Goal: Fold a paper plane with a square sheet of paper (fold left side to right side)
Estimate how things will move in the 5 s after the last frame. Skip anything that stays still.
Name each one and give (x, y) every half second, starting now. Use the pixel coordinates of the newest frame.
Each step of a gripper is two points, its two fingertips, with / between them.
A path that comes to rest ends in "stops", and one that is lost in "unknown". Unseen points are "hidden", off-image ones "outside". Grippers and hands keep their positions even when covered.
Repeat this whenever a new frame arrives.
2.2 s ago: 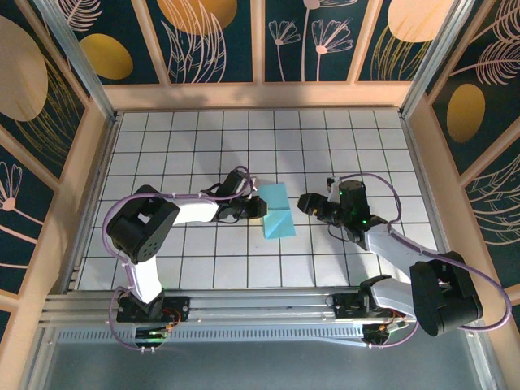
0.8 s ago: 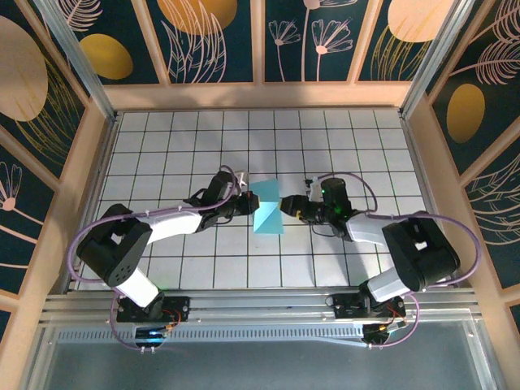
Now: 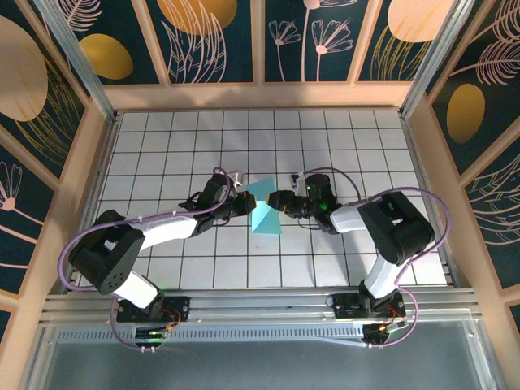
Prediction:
light blue paper: (264, 206) (264, 206) (268, 183) (272, 161) (272, 154) (270, 158) (265, 165) (255, 179) (250, 208) (258, 216) (263, 216)
robot's left gripper: (254, 201)/(254, 201) (253, 200)/(254, 200) (222, 186)/(243, 180) (236, 175)/(248, 173) (262, 176)/(267, 175) (264, 176)/(265, 175) (258, 182)/(258, 182) (247, 198)/(247, 198) (246, 224)/(247, 224) (264, 229)/(270, 230) (274, 211)/(288, 210)
robot's right gripper: (266, 201)/(273, 204) (268, 202)/(270, 204) (273, 184)/(273, 184) (286, 158)/(286, 158) (280, 160)/(280, 160) (280, 160)/(280, 160) (295, 160)/(300, 160) (333, 167)/(351, 173) (342, 172)/(361, 179) (337, 176)/(356, 182) (327, 184)/(342, 190)

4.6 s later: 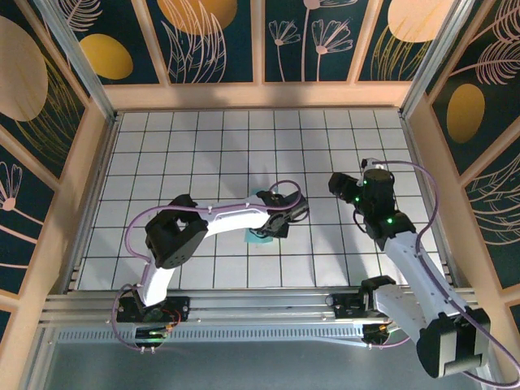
robot's left gripper: (266, 228)/(274, 229) (271, 204)/(285, 202) (232, 197)/(247, 190) (219, 201)/(236, 192) (226, 206)/(242, 199) (241, 214)/(252, 210) (246, 219)/(256, 215) (249, 221)/(258, 218) (250, 218)/(261, 215) (251, 212)/(262, 209) (249, 209)/(261, 207)
robot's right gripper: (335, 177)/(353, 183) (324, 186)/(335, 191) (290, 208)/(291, 209) (279, 211)/(280, 211) stops

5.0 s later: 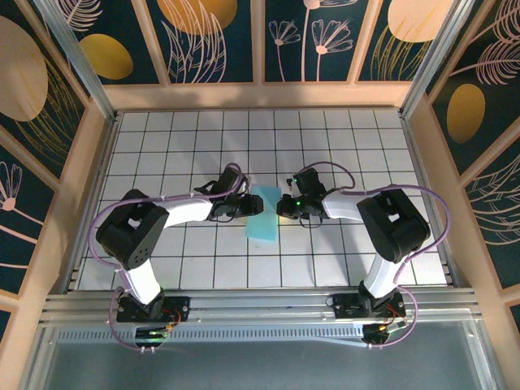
light blue paper: (263, 213) (264, 214) (266, 214) (266, 215) (266, 216) (265, 217) (263, 218) stops
robot's left gripper: (249, 209)/(261, 207) (252, 211)/(255, 211) (252, 214)/(252, 214) (256, 211)/(257, 211) (256, 211)/(257, 211) (256, 212)/(256, 212) (239, 210)/(249, 206) (250, 201)/(251, 201) (263, 209)/(263, 209) stops
robot's right gripper: (278, 212)/(278, 212) (278, 211)/(278, 211) (278, 196)/(285, 196) (262, 243)/(276, 230) (258, 247)/(271, 231) (259, 235)/(260, 234) (259, 236)/(259, 236) (259, 237)/(259, 237) (258, 240)/(258, 240) (264, 235)/(264, 235) (268, 230)/(268, 230)

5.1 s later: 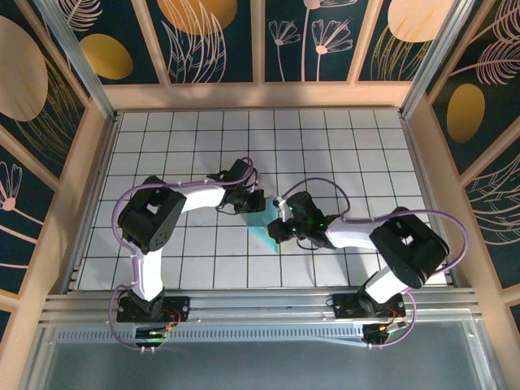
robot's left gripper: (262, 208)/(262, 208) (262, 208)/(263, 208) (262, 208)/(262, 208) (262, 208)/(262, 208) (262, 208)/(262, 208) (253, 196)/(256, 196) (242, 211)/(243, 211) (258, 223)/(259, 223) (263, 221)/(263, 221) (260, 225)/(260, 224) (257, 228)/(257, 228)

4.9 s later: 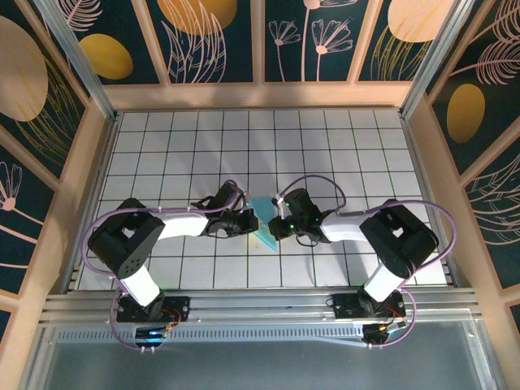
robot's right gripper: (270, 228)/(271, 228) (269, 227)/(269, 227) (268, 227)/(270, 226) (274, 218)/(280, 217) (270, 242)/(270, 242) (270, 245)/(270, 245) (270, 248)/(270, 248) (267, 241)/(267, 241) (267, 241)/(267, 241) (268, 246)/(268, 246) (267, 248)/(268, 249)

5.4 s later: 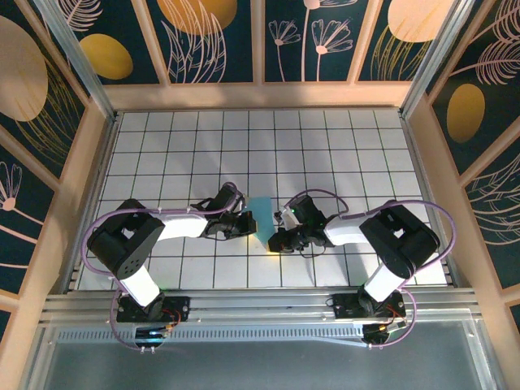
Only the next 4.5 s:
robot's left gripper: (254, 229)/(255, 229) (255, 215)/(256, 215) (263, 231)/(263, 231) (266, 232)/(267, 232) (265, 233)/(265, 233) (261, 235)/(261, 234) (259, 234)/(260, 234) (248, 226)/(248, 226) stops
robot's right gripper: (268, 250)/(268, 250) (268, 249)/(269, 249) (268, 249)/(269, 249) (268, 249)/(269, 249) (268, 249)/(269, 249) (268, 250)/(268, 250) (268, 250)/(268, 250) (268, 250)/(268, 250) (267, 242)/(268, 242) (258, 231)/(258, 231)

